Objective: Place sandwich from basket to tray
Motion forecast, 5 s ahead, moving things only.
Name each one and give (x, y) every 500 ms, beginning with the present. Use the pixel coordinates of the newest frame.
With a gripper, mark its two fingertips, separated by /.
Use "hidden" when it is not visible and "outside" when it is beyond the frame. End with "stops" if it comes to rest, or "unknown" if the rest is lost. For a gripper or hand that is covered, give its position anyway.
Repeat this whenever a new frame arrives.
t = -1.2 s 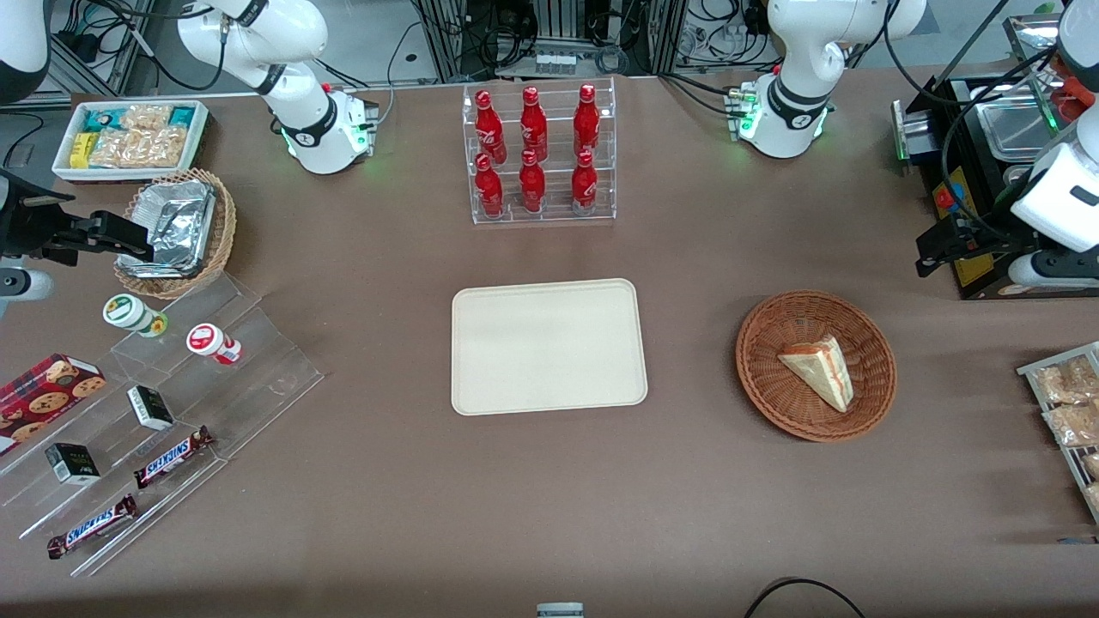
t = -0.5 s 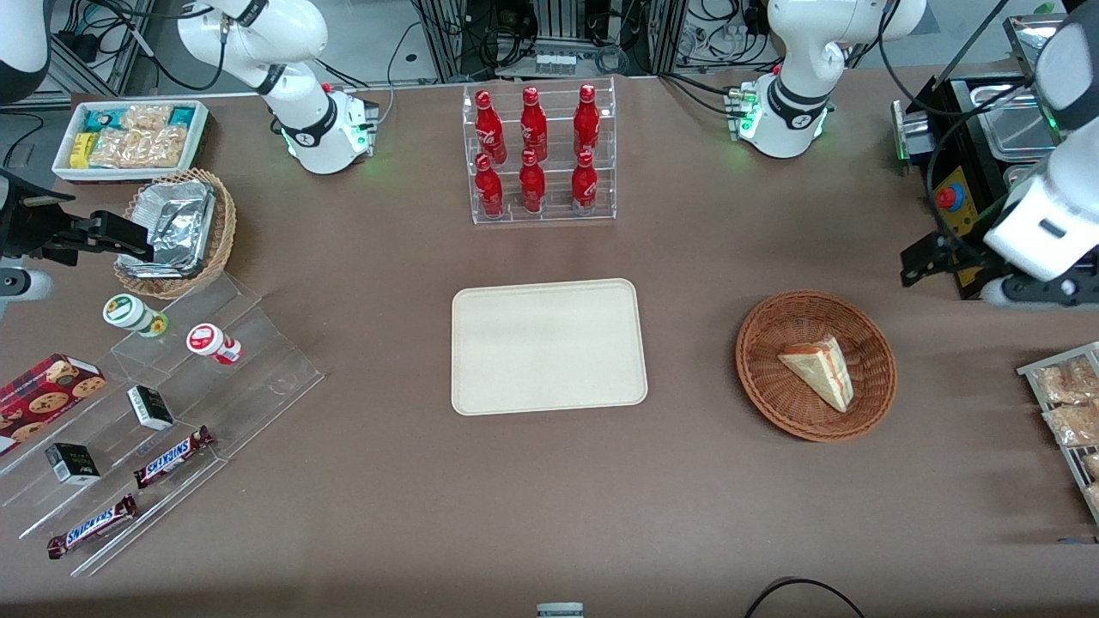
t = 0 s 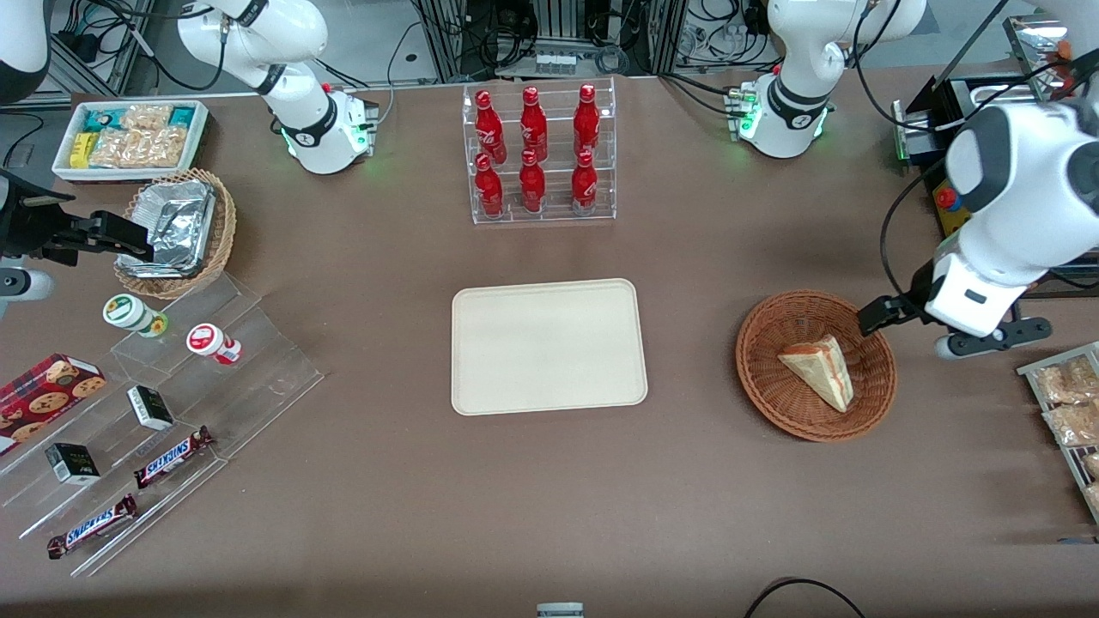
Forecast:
triangular sandwich: (821, 369) (821, 369) (821, 371) (821, 372) (816, 371) (743, 355) (629, 350) (572, 346) (553, 344) stops
right gripper: (910, 340)/(917, 323) (862, 363)/(871, 344) (843, 370)/(855, 350) (825, 377)/(840, 356) (818, 376)/(834, 356) (742, 360)/(763, 345) (617, 345)/(641, 345) (560, 345)/(586, 345) (540, 345)/(568, 345) (535, 345)/(568, 345) (644, 331)/(672, 326)

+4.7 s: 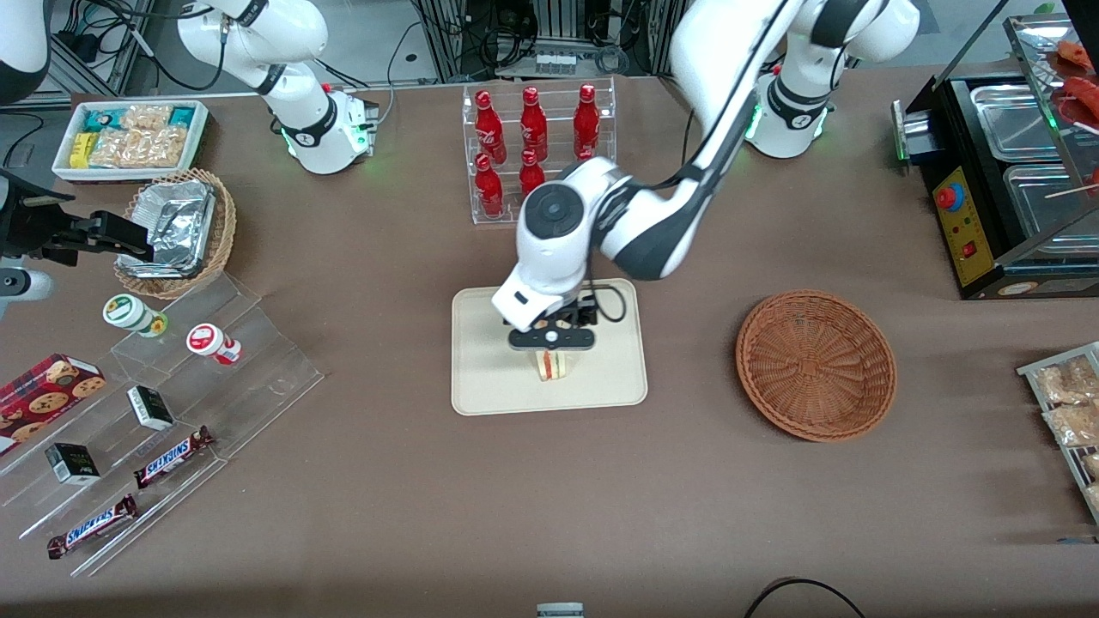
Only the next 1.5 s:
right gripper: (534, 345)/(568, 345) (699, 324)/(723, 317) (864, 303)/(877, 289) (970, 290)/(977, 271)

